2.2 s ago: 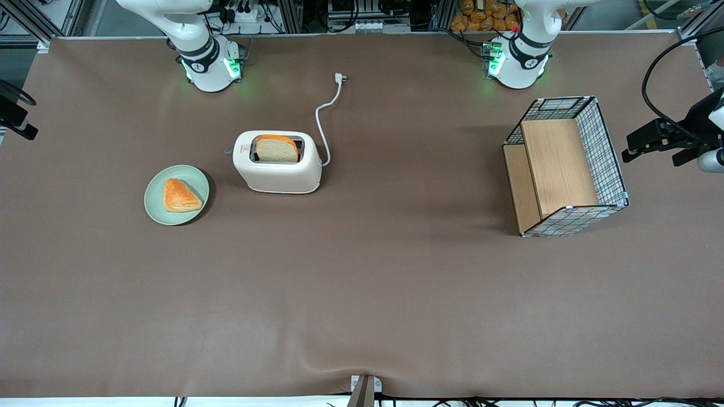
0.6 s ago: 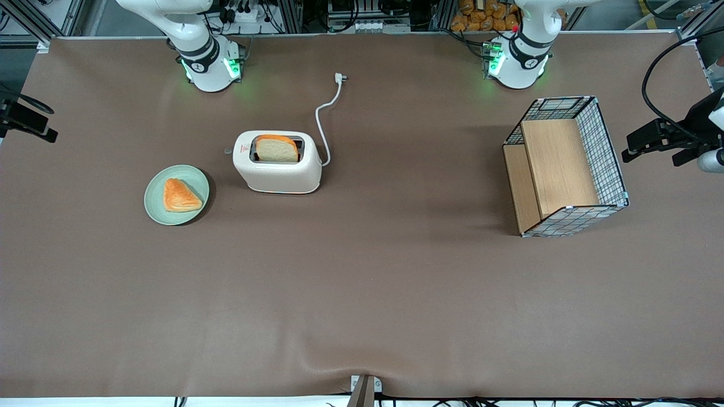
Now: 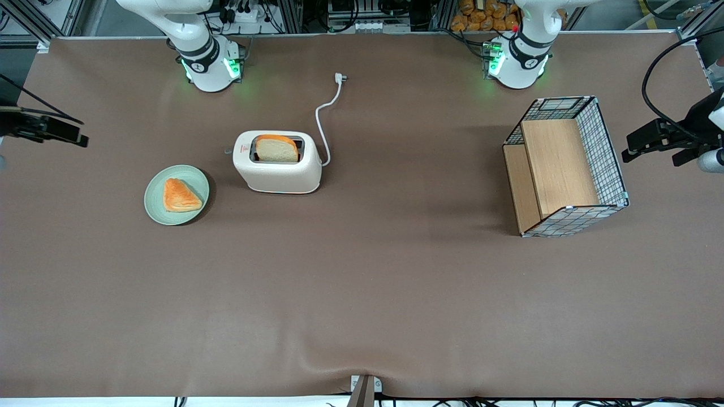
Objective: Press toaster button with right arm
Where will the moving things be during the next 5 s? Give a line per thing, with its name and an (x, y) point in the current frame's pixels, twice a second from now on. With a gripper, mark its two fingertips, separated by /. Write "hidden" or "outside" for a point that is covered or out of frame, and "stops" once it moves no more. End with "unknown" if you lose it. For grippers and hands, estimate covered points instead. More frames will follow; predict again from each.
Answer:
gripper: (46, 139)/(86, 143) (78, 139)/(113, 141) (113, 135)/(131, 137) (151, 136)/(151, 136) (180, 142)/(180, 142) (207, 145)/(207, 145) (213, 143)/(213, 144) (217, 144)/(217, 144) (224, 148)/(224, 149) (227, 152)/(227, 152) (229, 154)/(230, 154)

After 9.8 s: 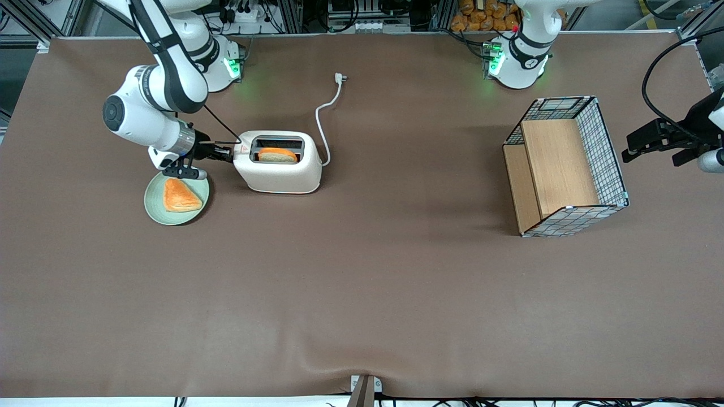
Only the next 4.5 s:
gripper: (233, 160)/(233, 160) (210, 159)/(210, 159) (132, 156)/(150, 155) (65, 159)/(102, 158) (15, 159)/(61, 158) outside/(31, 129) outside/(31, 123) outside/(39, 124) outside/(44, 126) outside/(45, 127)

